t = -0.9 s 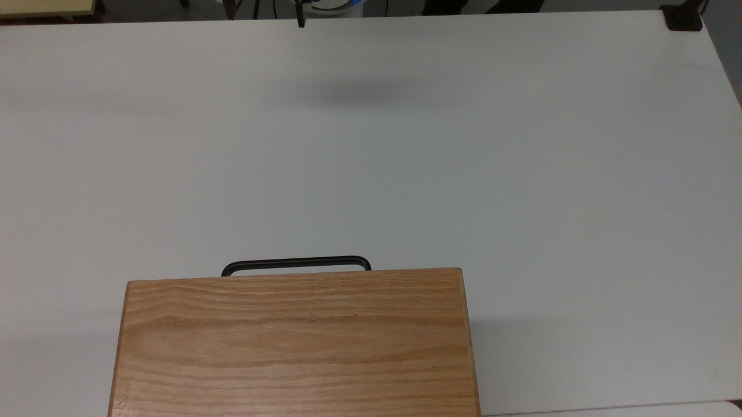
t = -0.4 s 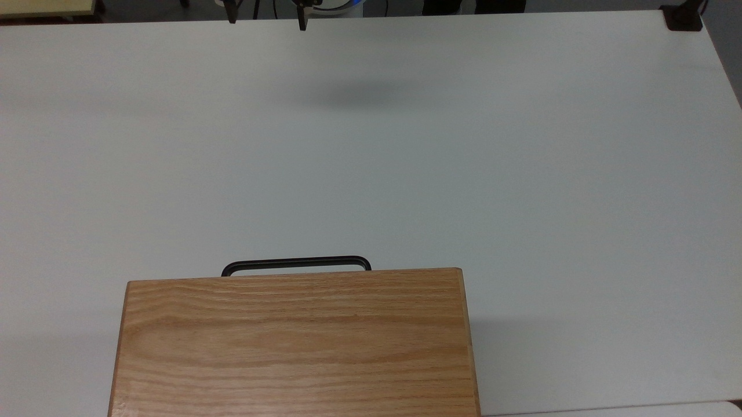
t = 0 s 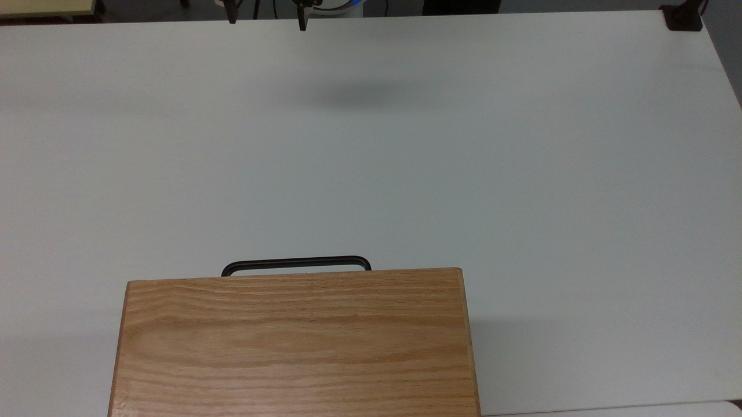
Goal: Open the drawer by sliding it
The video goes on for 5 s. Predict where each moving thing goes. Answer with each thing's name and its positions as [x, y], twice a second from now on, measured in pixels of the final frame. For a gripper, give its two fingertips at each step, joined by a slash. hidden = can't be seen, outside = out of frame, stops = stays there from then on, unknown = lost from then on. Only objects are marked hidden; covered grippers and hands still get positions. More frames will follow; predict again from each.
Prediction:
wooden drawer with black handle: [294, 390] [294, 390] [294, 390] [294, 390] [294, 390] [294, 390] [294, 390] [294, 390] [294, 389] [295, 369] [297, 334]
gripper: [240, 24]/[303, 30] [238, 25]/[301, 29] [211, 65]/[275, 49] [193, 99]/[259, 86] [232, 171]/[278, 155] [277, 241]/[299, 225] [303, 268]/[320, 252] [306, 278]/[316, 269] [308, 277]/[315, 270] [307, 258]/[314, 252] [308, 228]/[315, 221]

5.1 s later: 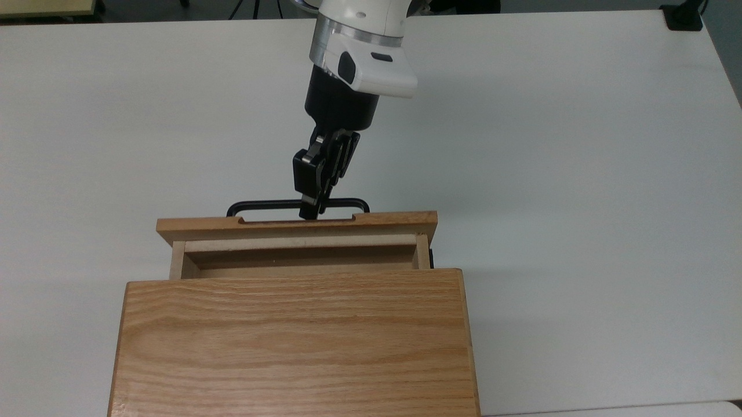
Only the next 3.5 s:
wooden drawer with black handle: [297, 326] [299, 286] [301, 249] [303, 216] [306, 193] stops
gripper: [308, 218]/[316, 212] [309, 183]/[317, 176] [310, 152]/[319, 145] [314, 112]/[320, 104] [315, 91]/[325, 78] [305, 63]/[342, 30] [288, 7]/outside [235, 15]/[300, 16]

